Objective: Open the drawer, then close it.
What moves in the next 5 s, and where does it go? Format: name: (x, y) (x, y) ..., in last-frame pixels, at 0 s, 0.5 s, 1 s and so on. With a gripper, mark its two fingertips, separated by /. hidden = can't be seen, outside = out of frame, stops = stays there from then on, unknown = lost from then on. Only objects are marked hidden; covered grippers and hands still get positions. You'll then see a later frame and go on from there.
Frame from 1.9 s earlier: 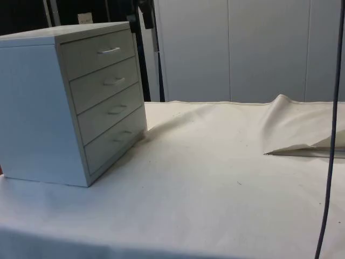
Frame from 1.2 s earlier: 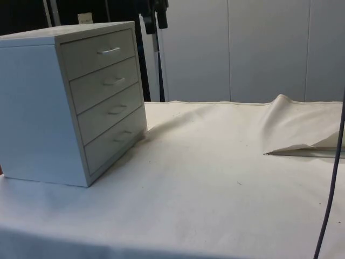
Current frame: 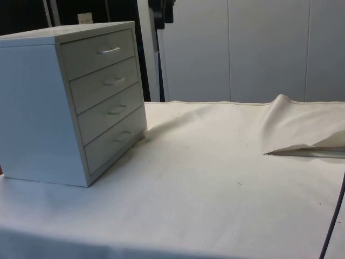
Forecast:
black two-finger gripper: (160, 29)/(169, 23) (160, 28)/(166, 22) (161, 28)/(161, 22) (161, 29)/(158, 22) (162, 29)/(154, 23) (162, 29)/(151, 23) (164, 29)/(148, 23) (166, 30)/(146, 24) (170, 33)/(146, 27) (171, 34)/(145, 28) (172, 34)/(144, 29)

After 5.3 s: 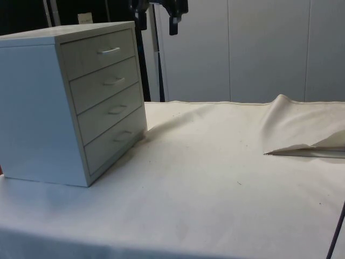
black two-finger gripper: (173, 35)/(143, 29) (173, 36)/(141, 30) (171, 38)/(138, 30) (165, 40)/(131, 30) (158, 42)/(125, 29) (152, 46)/(119, 29) (151, 50)/(117, 33) (149, 54)/(116, 37) (147, 58)/(114, 41) (142, 64)/(110, 46) (137, 70)/(107, 51)

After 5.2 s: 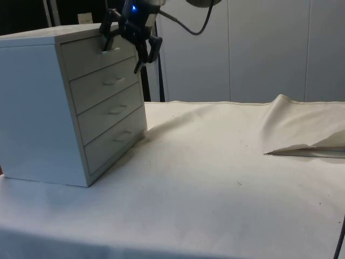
gray metal drawer with handle: (99, 54) (100, 55) (101, 55) (101, 55) (102, 55) (104, 55) (107, 55) (111, 55) (113, 56) (116, 56) (119, 56)
black two-finger gripper: (135, 73)/(105, 52) (122, 68)/(108, 57) (114, 64)/(111, 60) (113, 62)/(111, 59) (116, 62)/(114, 59) (120, 62)/(118, 59) (131, 61)/(129, 58) (142, 60)/(139, 57) (147, 61)/(144, 58) (152, 61)/(149, 58) (161, 61)/(158, 58)

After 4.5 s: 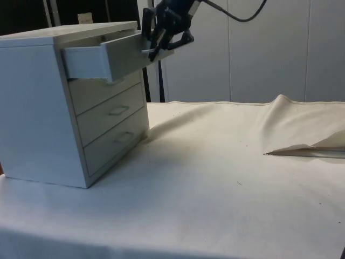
gray metal drawer with handle: (116, 56) (119, 56) (123, 56) (126, 56) (128, 56) (130, 57) (131, 60) (130, 61) (129, 61) (129, 66) (129, 68)
black two-finger gripper: (152, 61)/(149, 58) (161, 61)/(158, 58) (170, 61)/(167, 58) (177, 61)/(174, 58) (180, 61)/(177, 57) (183, 63)/(180, 60) (189, 67)/(179, 58) (199, 71)/(173, 51) (204, 72)/(171, 48) (208, 76)/(175, 52) (211, 79)/(176, 56)

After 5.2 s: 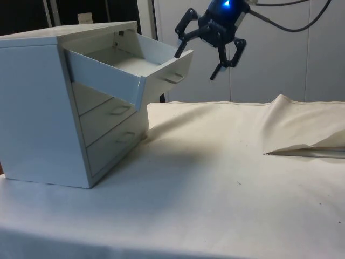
black two-finger gripper: (211, 79)/(176, 57) (208, 82)/(172, 63) (217, 92)/(179, 75) (217, 98)/(190, 87) (210, 99)/(200, 95) (199, 93)/(196, 92) (193, 92)/(189, 90) (189, 94)/(185, 92) (185, 93)/(182, 91) (181, 90)/(178, 88) (179, 89)/(176, 87)

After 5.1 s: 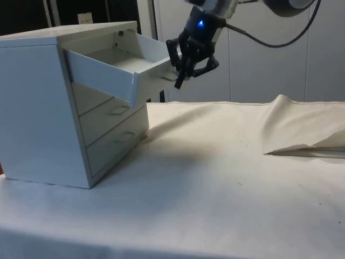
gray metal drawer with handle: (127, 67) (125, 64) (122, 62) (119, 59) (115, 56) (109, 55) (104, 54) stops
black two-finger gripper: (178, 89)/(175, 87) (174, 82)/(171, 80) (170, 75)/(166, 73) (163, 69)/(160, 66) (155, 62)/(151, 59) (140, 55)/(136, 53) (128, 52)/(125, 50) (125, 50)/(122, 48) (130, 37)/(127, 34) (136, 31)/(133, 29) (141, 31)/(137, 29)

